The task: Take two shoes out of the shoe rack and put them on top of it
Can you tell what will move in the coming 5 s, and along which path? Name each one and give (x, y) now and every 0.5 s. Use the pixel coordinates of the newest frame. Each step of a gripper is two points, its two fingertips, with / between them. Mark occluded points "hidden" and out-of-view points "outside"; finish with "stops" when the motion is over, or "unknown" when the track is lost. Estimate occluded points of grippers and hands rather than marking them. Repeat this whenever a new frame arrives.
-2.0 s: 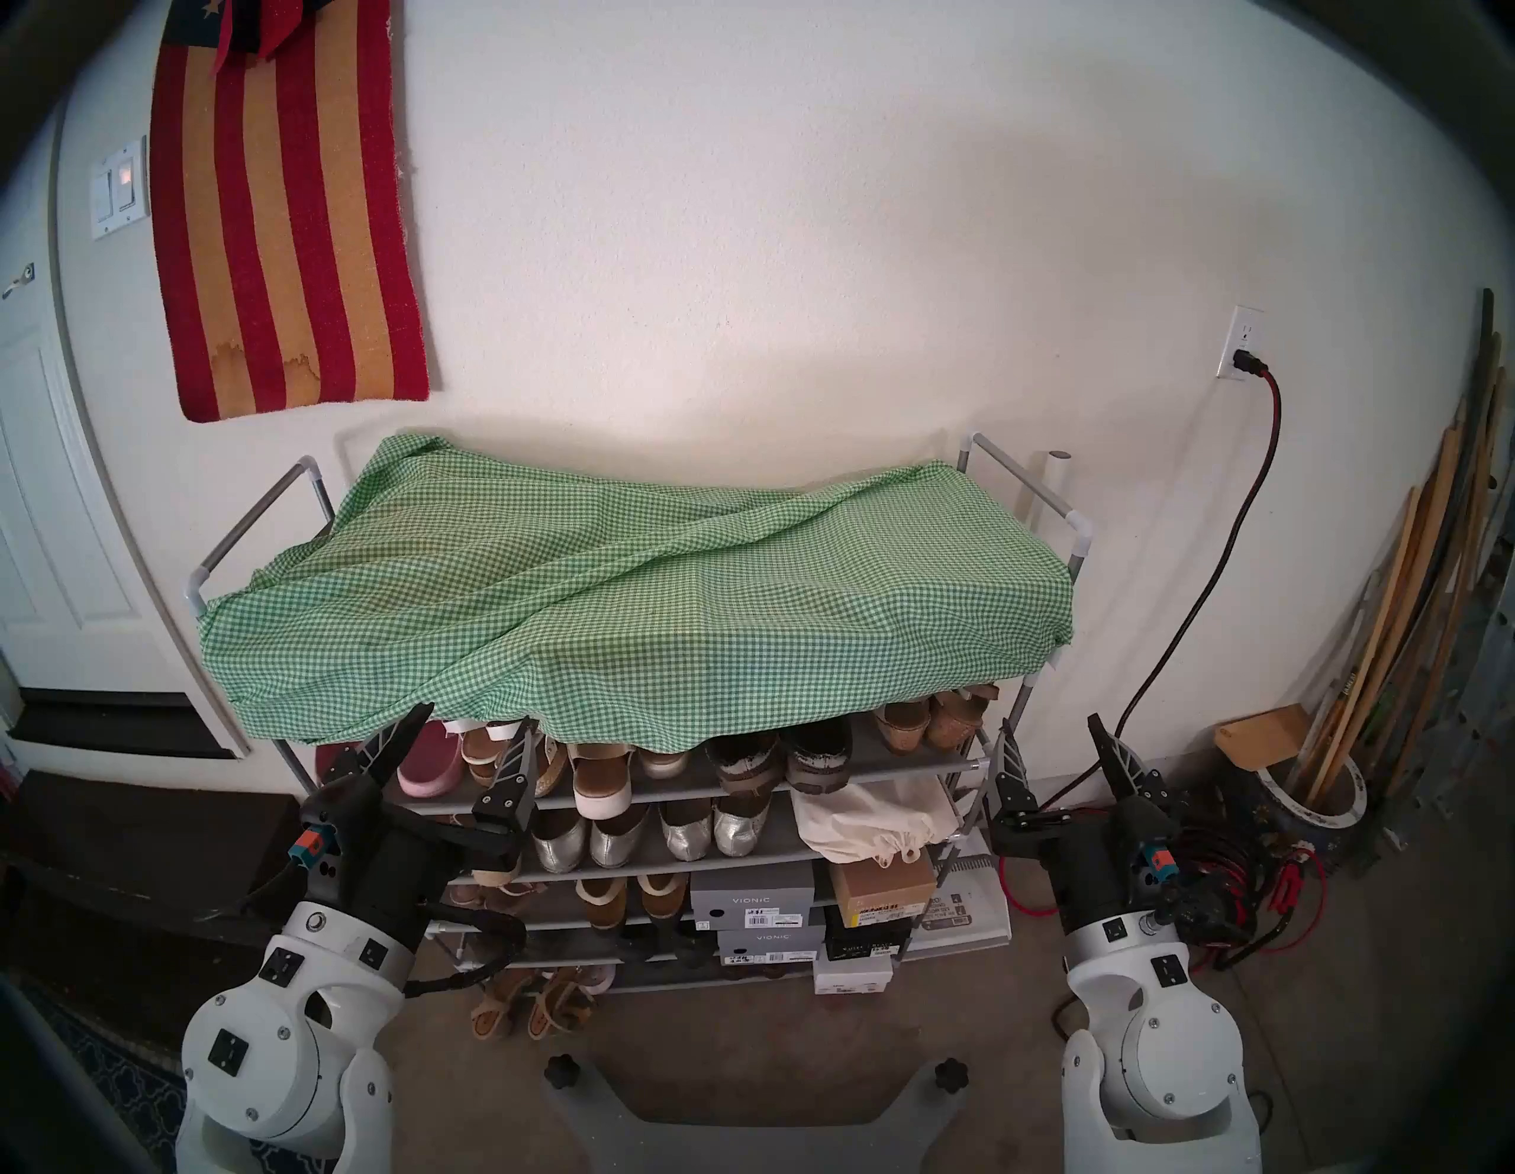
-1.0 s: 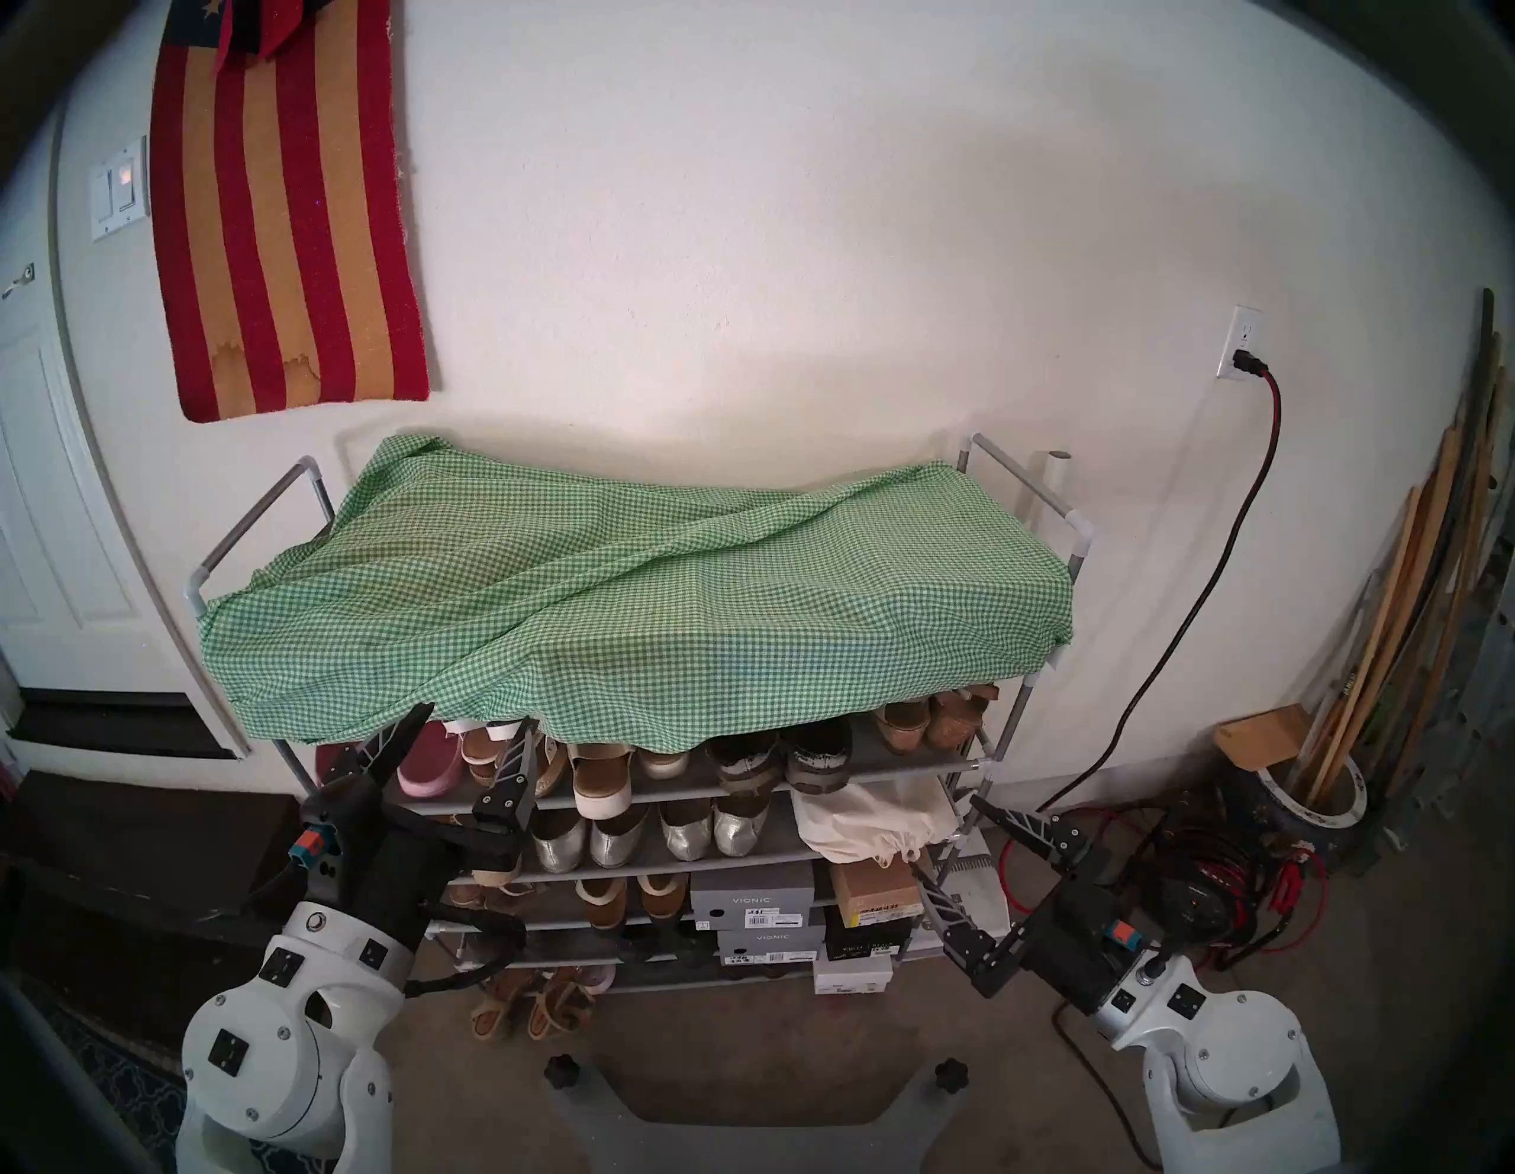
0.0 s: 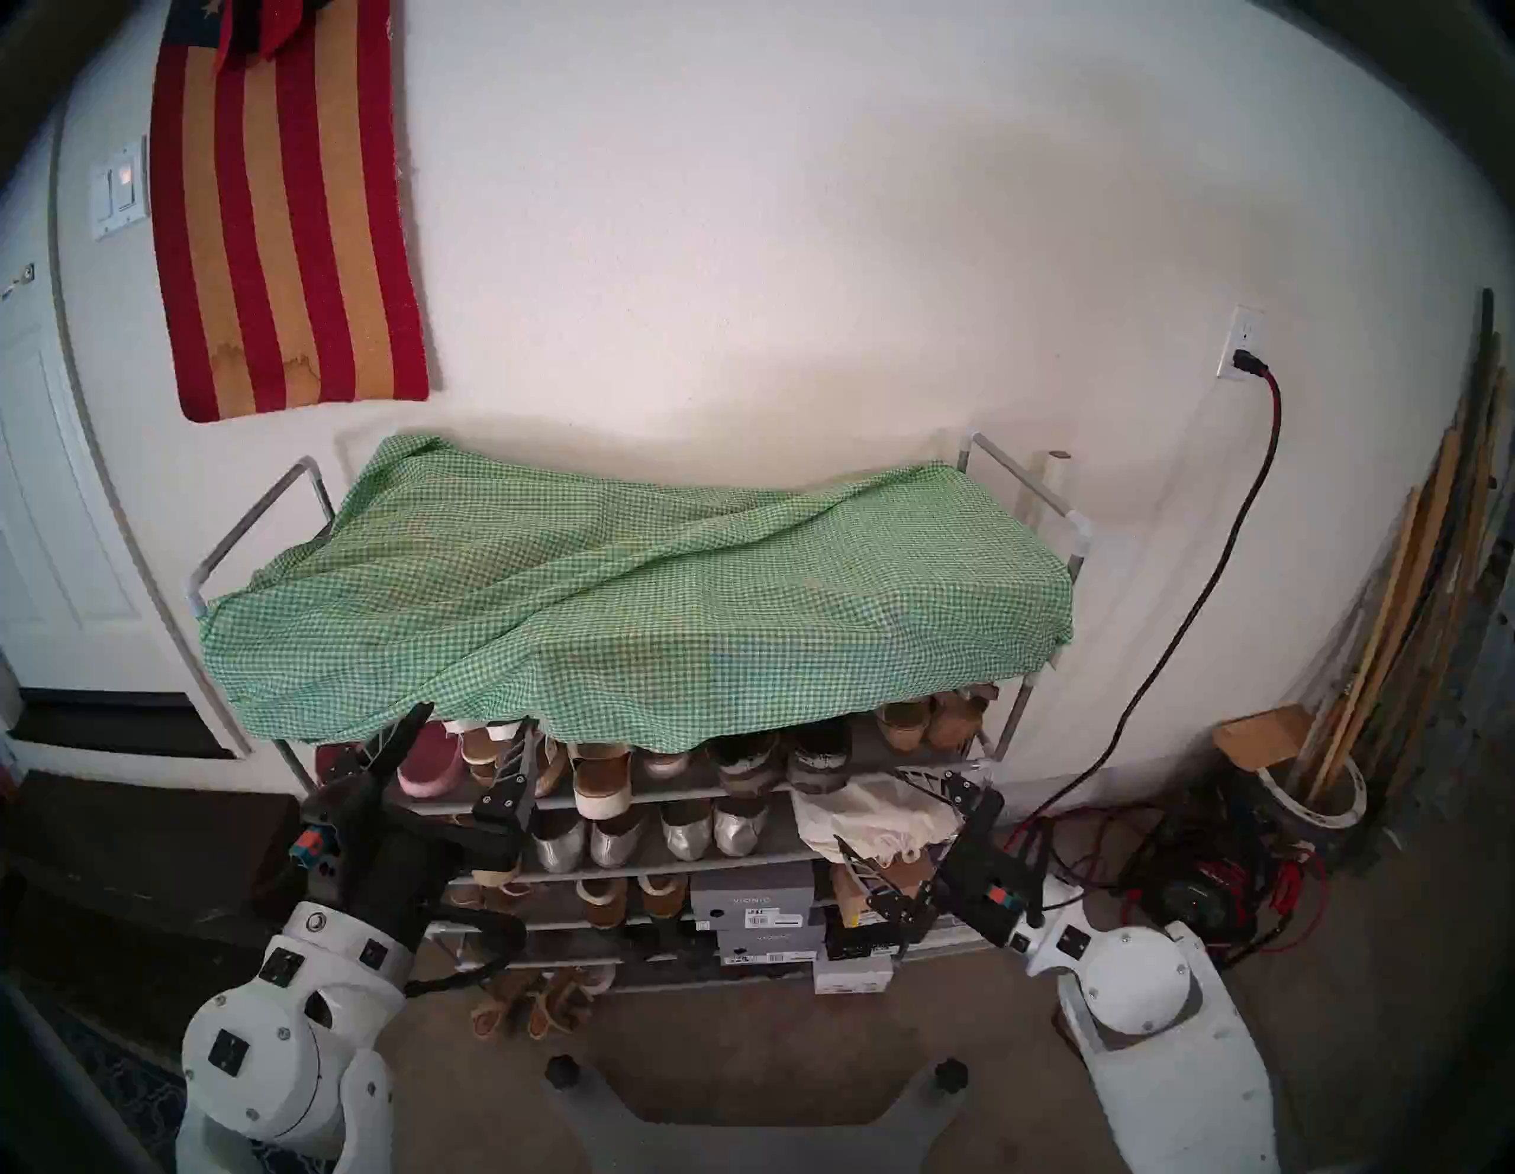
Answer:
brown clog shoe: (817, 741) (817, 741) (817, 741) (817, 741) (817, 741) (817, 741) (821, 738) (855, 734) (860, 769) (866, 815) (869, 854)
robot's right gripper: (882, 767)/(839, 835) (870, 745)/(832, 808) (874, 727)/(844, 790) (842, 738)/(819, 802) (823, 740)/(803, 803) (816, 742)/(801, 799) (818, 761)/(813, 784) (861, 746)/(857, 770) (882, 792)/(879, 817) (877, 868)/(878, 898) (923, 906)/(926, 941)

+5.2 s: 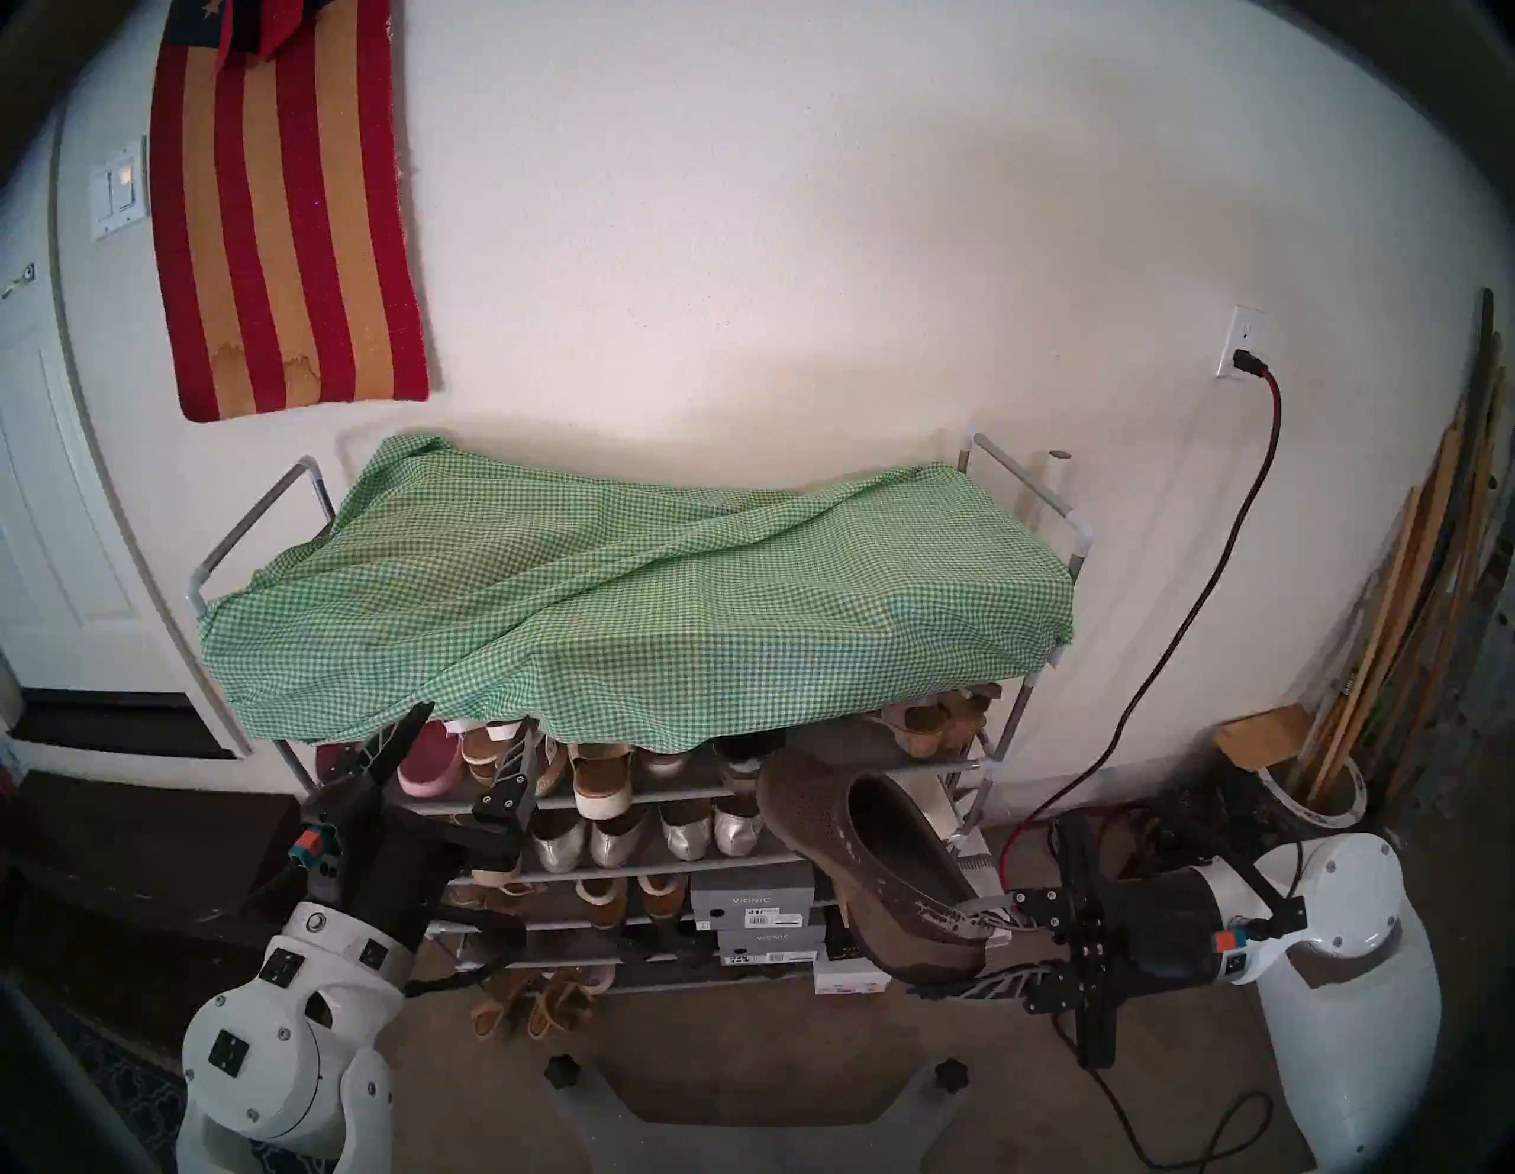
brown clog shoe: (869, 866) (892, 872) (930, 862) (966, 657) (985, 524) (980, 497) (974, 469) (944, 473) (907, 483) (874, 493) (872, 500)
robot's right gripper: (921, 925)/(924, 964) (985, 950)/(991, 1004) (1052, 923)/(1066, 989) (1034, 686)/(1031, 737) (1048, 548)/(1036, 585) (1036, 500)/(1021, 530) (993, 494)/(980, 522) (919, 531)/(909, 556) (895, 525)/(886, 548) (868, 474)/(850, 528) (851, 464)/(843, 545)

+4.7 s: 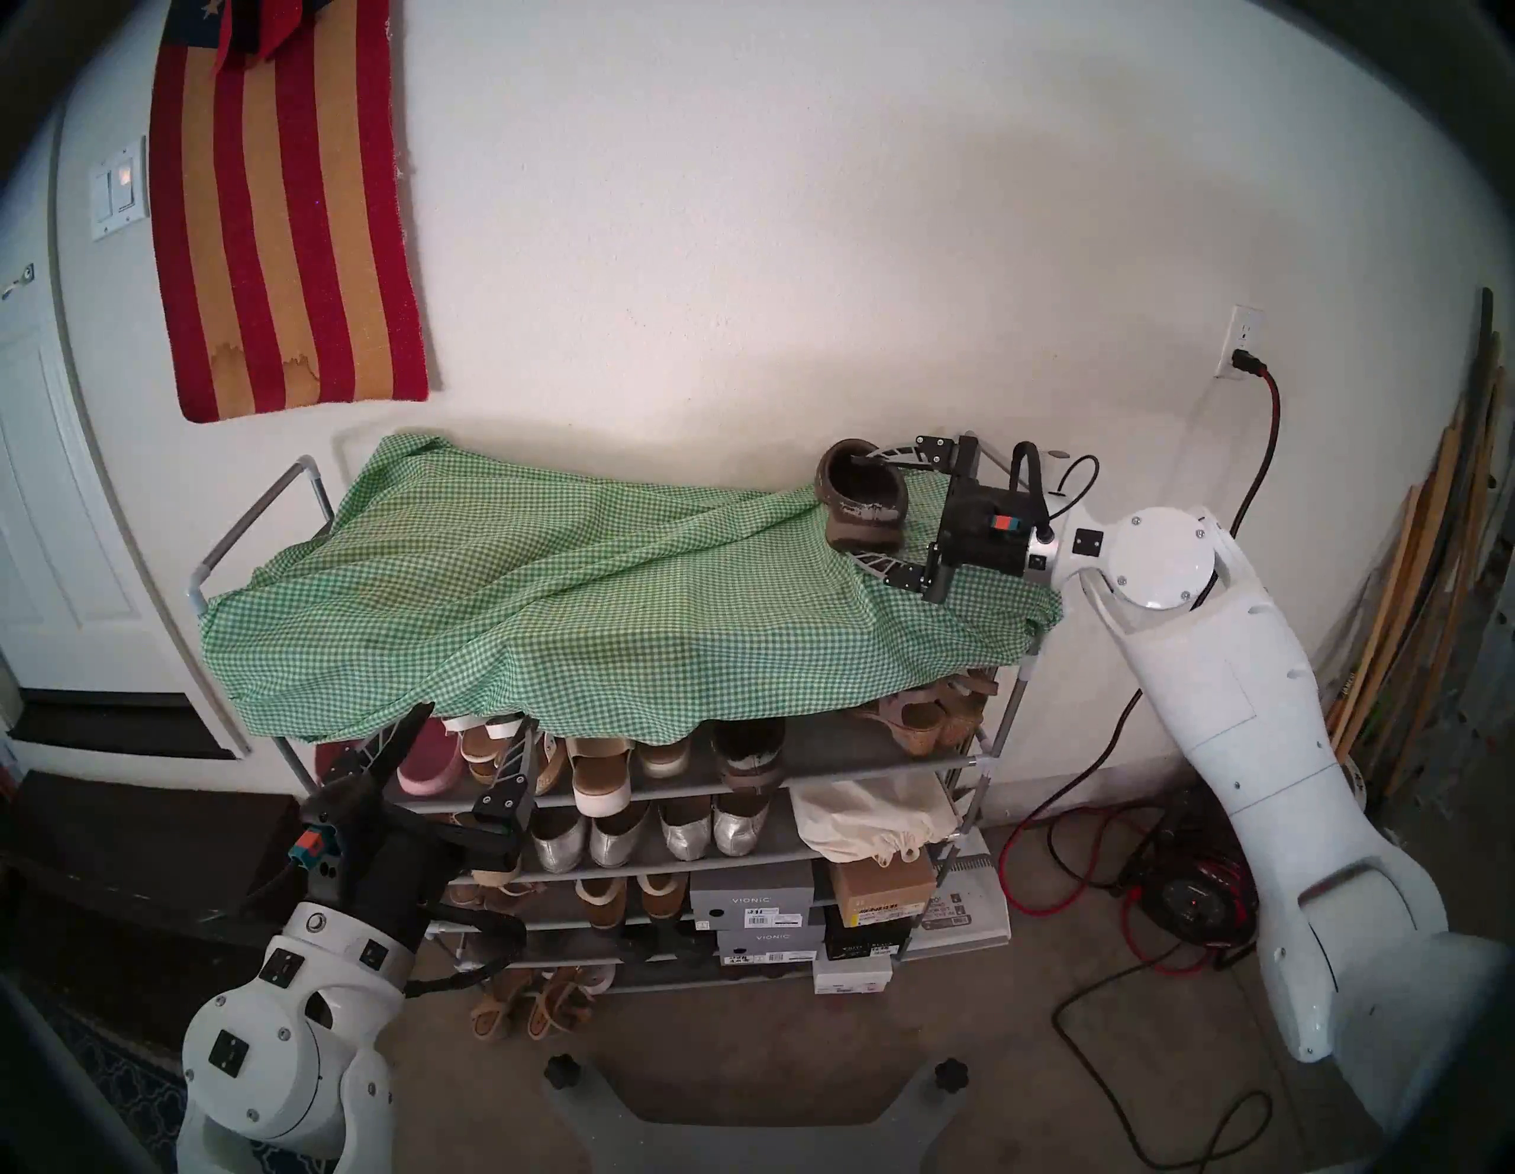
robot's left gripper: (433, 705)/(526, 717) (433, 705)/(526, 717) (433, 706)/(526, 717) (433, 706)/(526, 717) (433, 706)/(526, 717) (433, 706)/(526, 717) (438, 705)/(532, 718) (506, 715)/(596, 756) (581, 831)/(647, 917) (661, 866)/(708, 959) (738, 839)/(780, 924)
robot's right gripper: (860, 461)/(842, 537) (857, 470)/(855, 554) (920, 436)/(920, 533) (1034, 349)/(1003, 437) (1074, 390)/(1036, 461) (1115, 451)/(1072, 505) (1175, 489)/(1124, 535) (1221, 509)/(1160, 552) (1253, 548)/(1180, 583) (1256, 567)/(1176, 597) (1257, 573)/(1175, 600)

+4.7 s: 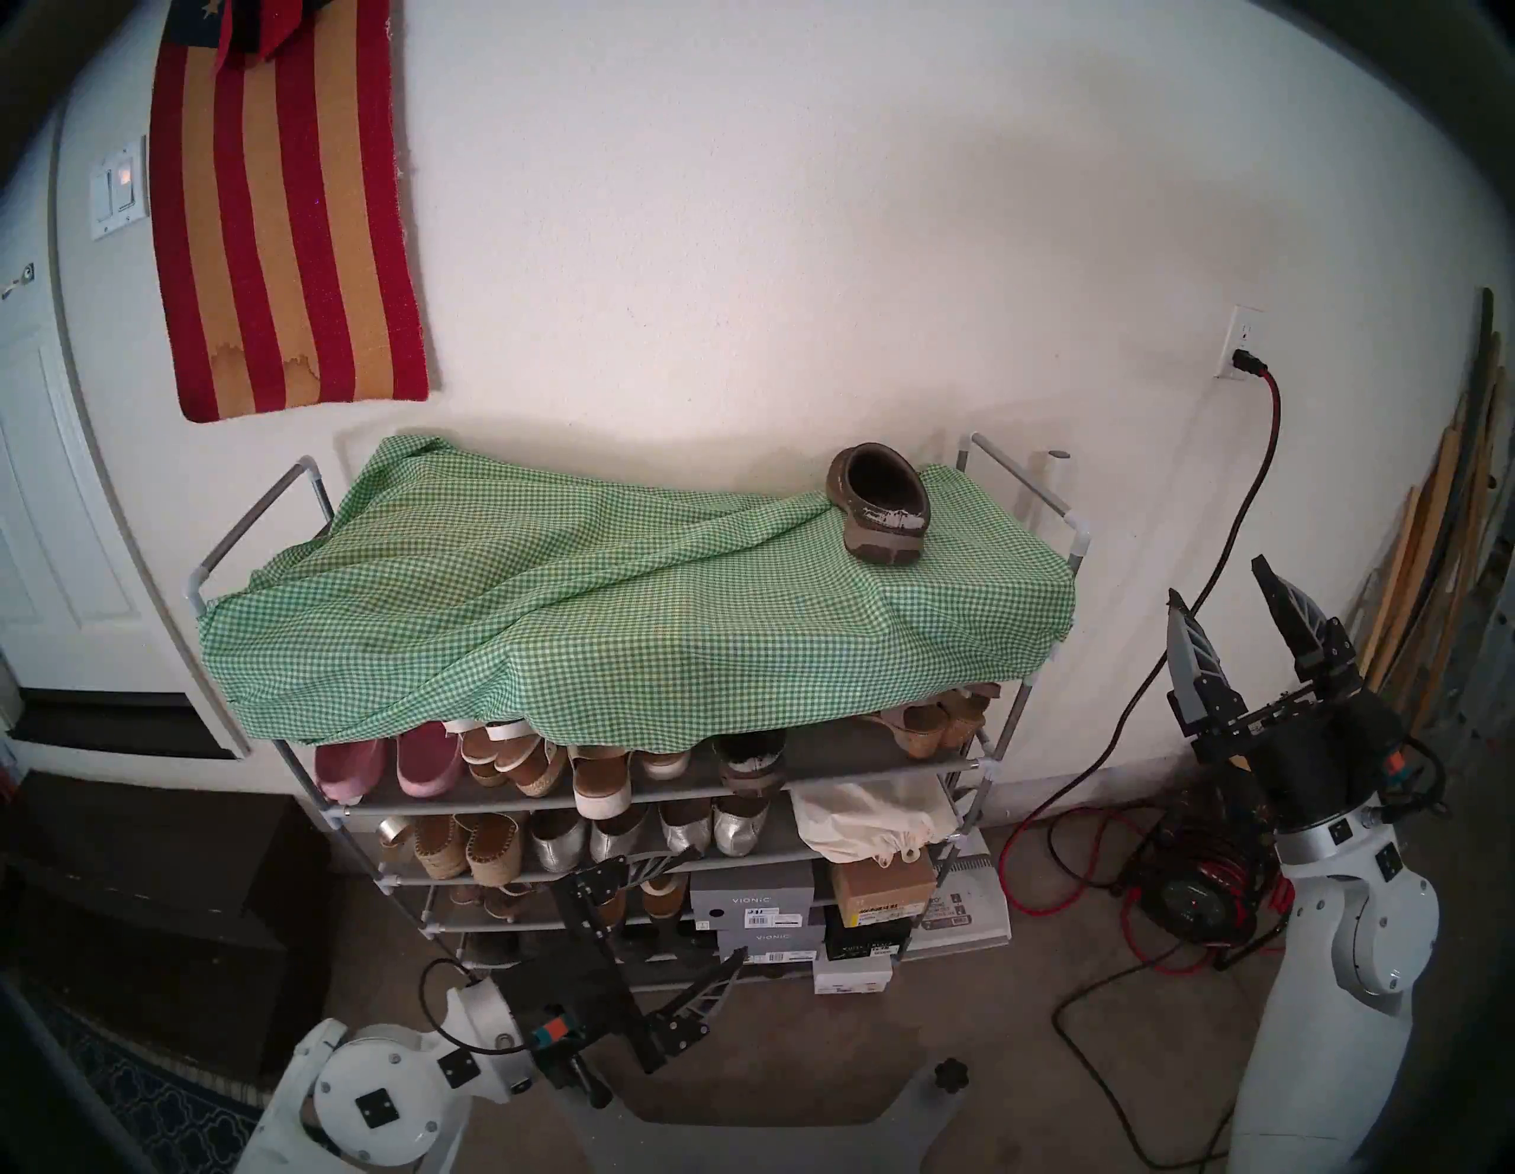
brown clog shoe: (750, 746) (750, 746) (750, 746) (750, 746) (750, 746) (750, 746) (749, 747) (748, 751) (758, 768) (769, 819) (766, 854)
robot's left gripper: (696, 854)/(741, 944) (757, 823)/(798, 905) (789, 776)/(824, 852) (762, 750)/(791, 818) (771, 746)/(795, 812) (764, 737)/(786, 801) (761, 740)/(781, 804) (765, 763)/(774, 790) (776, 764)/(784, 796) (782, 876)/(782, 912) (751, 914)/(752, 954)

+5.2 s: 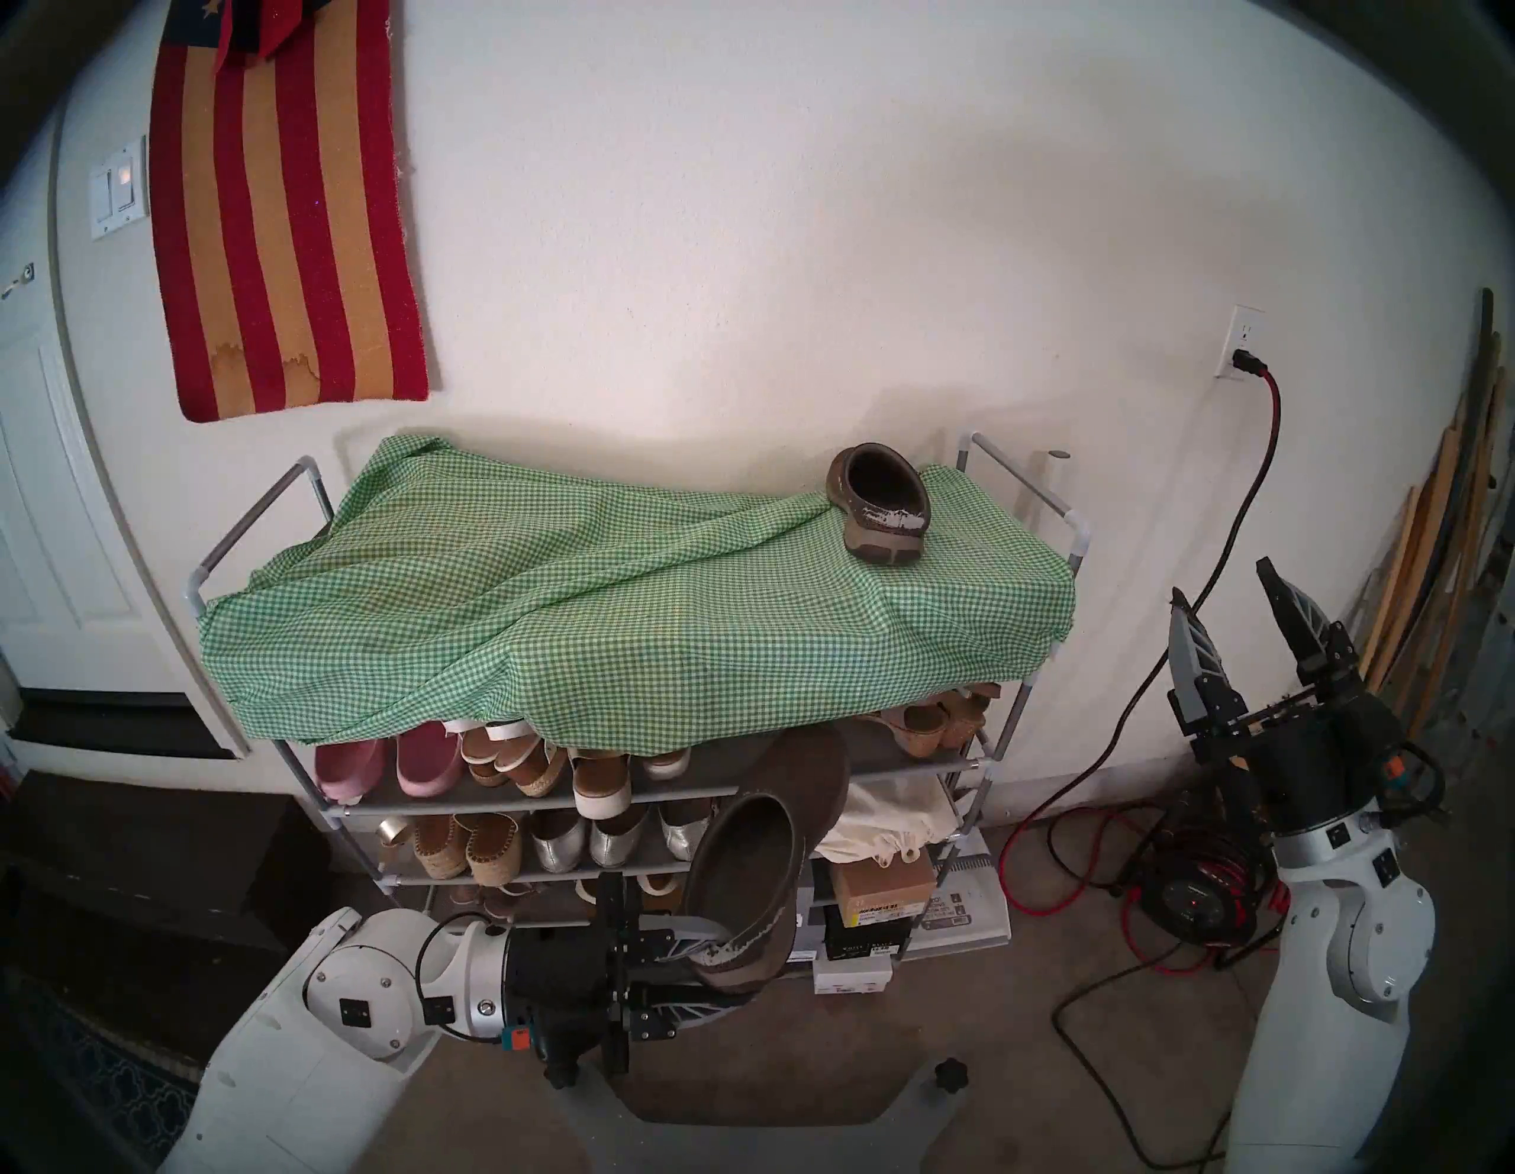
brown clog shoe: (762, 859) (743, 923) (701, 898) (668, 873) (660, 812) (660, 800) (697, 846) (727, 888) (722, 878) (750, 884) (777, 890)
robot's left gripper: (750, 941)/(750, 981) (717, 1011)/(709, 1049) (647, 983)/(632, 1013) (621, 951)/(602, 977) (631, 872)/(619, 902) (640, 846)/(635, 880) (672, 920)/(661, 953) (680, 971)/(663, 1000) (669, 953)/(651, 980) (675, 1021)/(651, 1041) (690, 1002)/(664, 1015)

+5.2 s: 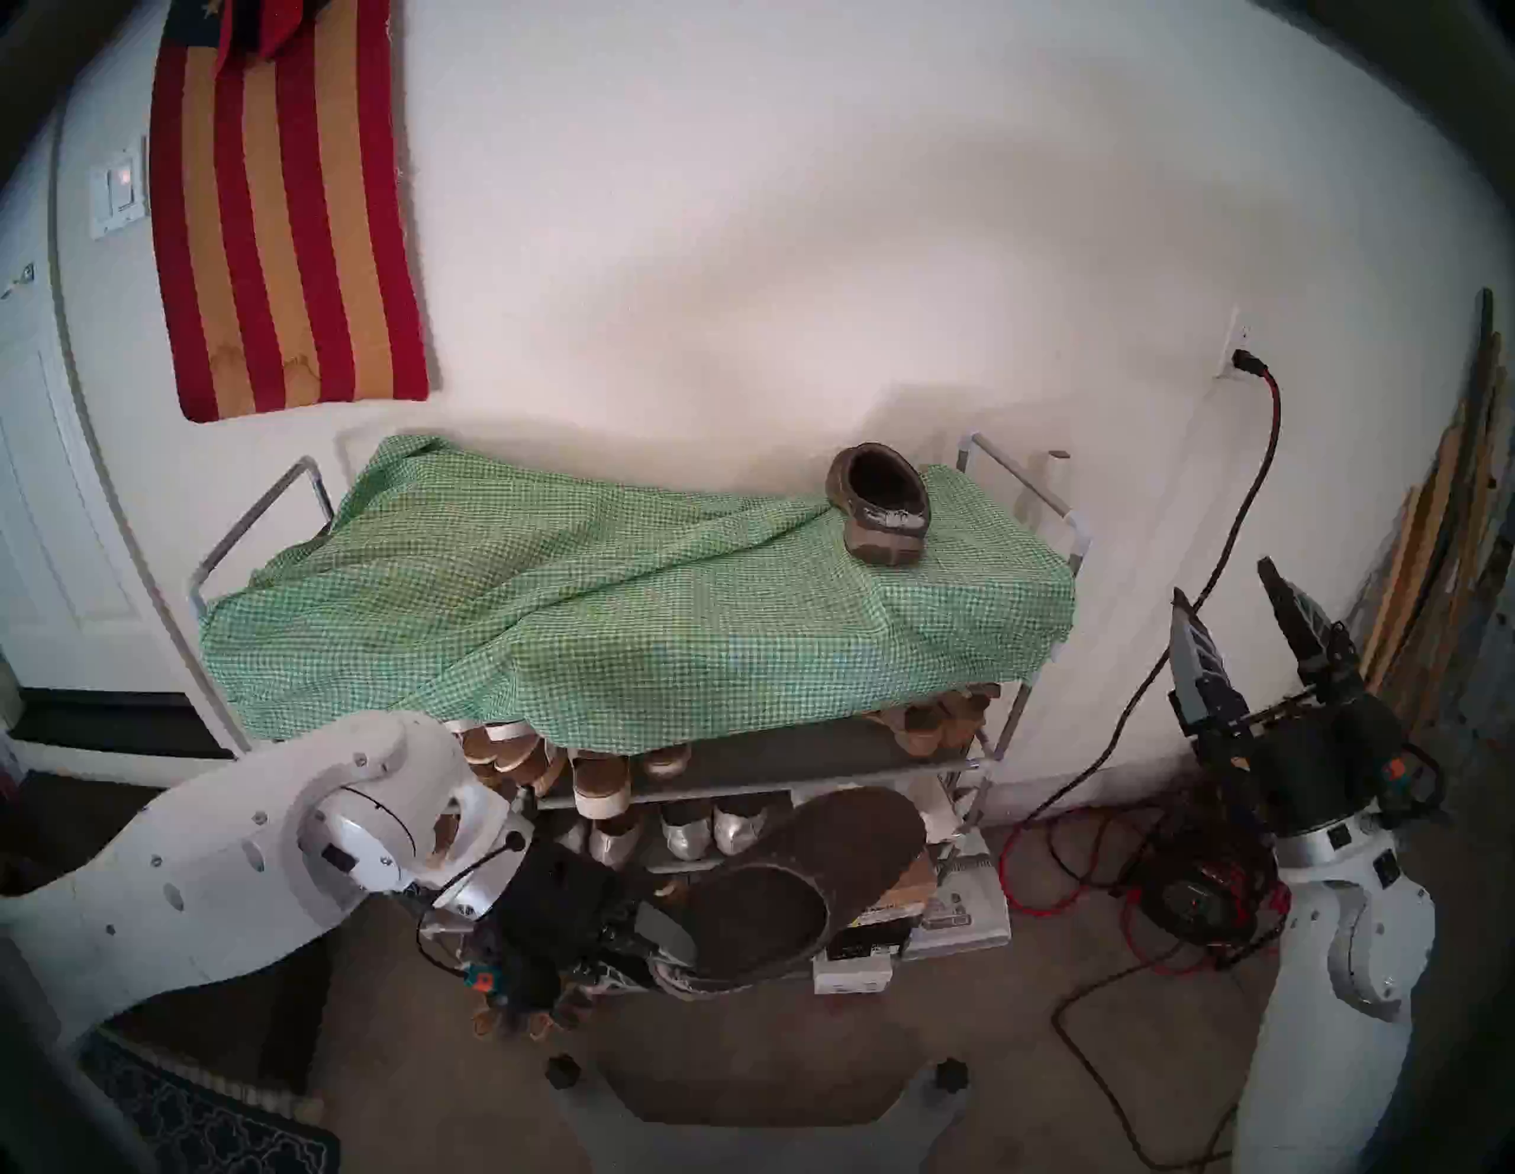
brown clog shoe: (788, 892) (799, 785) (810, 677) (805, 556) (762, 386) (762, 382) (702, 404) (649, 459) (660, 529) (670, 563) (670, 563)
robot's left gripper: (702, 963)/(676, 975) (718, 863)/(693, 873) (707, 754)/(684, 766) (708, 652)/(690, 670) (708, 507)/(704, 537) (734, 485)/(739, 523) (693, 478)/(697, 518) (633, 496)/(633, 532) (652, 568)/(645, 603) (634, 561)/(595, 656) (553, 472)/(500, 584)

